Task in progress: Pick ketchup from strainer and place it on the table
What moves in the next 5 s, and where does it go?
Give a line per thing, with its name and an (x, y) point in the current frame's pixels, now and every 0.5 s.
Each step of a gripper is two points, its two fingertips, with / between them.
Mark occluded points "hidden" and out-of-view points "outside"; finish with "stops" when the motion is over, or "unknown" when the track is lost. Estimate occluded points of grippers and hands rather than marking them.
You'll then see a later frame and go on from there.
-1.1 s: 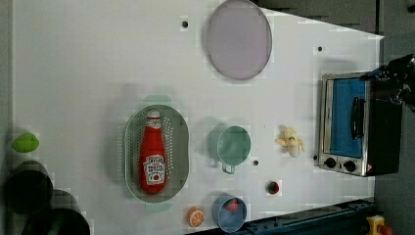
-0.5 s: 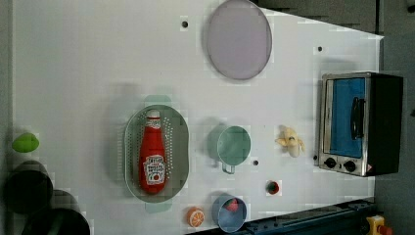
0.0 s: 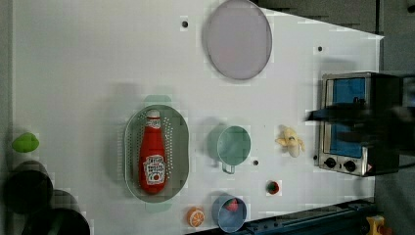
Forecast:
red ketchup bottle: (152, 155) (152, 155) (152, 155) (154, 155) (157, 155) (154, 155) (165, 152) (186, 146) (212, 138) (266, 118) (321, 99)
robot gripper: (305, 119)/(338, 137) (247, 135)/(271, 146) (189, 151)/(205, 156) (153, 159)/(166, 160) (145, 157)/(163, 158) (141, 157)/(160, 159) (150, 154)/(173, 155) (169, 148)/(198, 147) (194, 139)/(228, 138) (250, 119)/(280, 120) (305, 100)/(333, 102)

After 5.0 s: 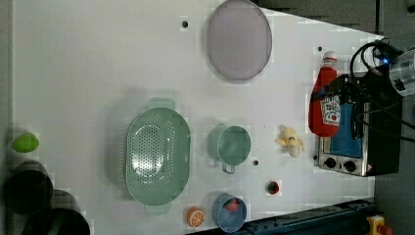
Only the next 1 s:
red ketchup bottle: (325, 97) (298, 106) (271, 114)
robot gripper: (310, 98)/(337, 101) (291, 107)/(315, 112) (273, 116)/(293, 123)

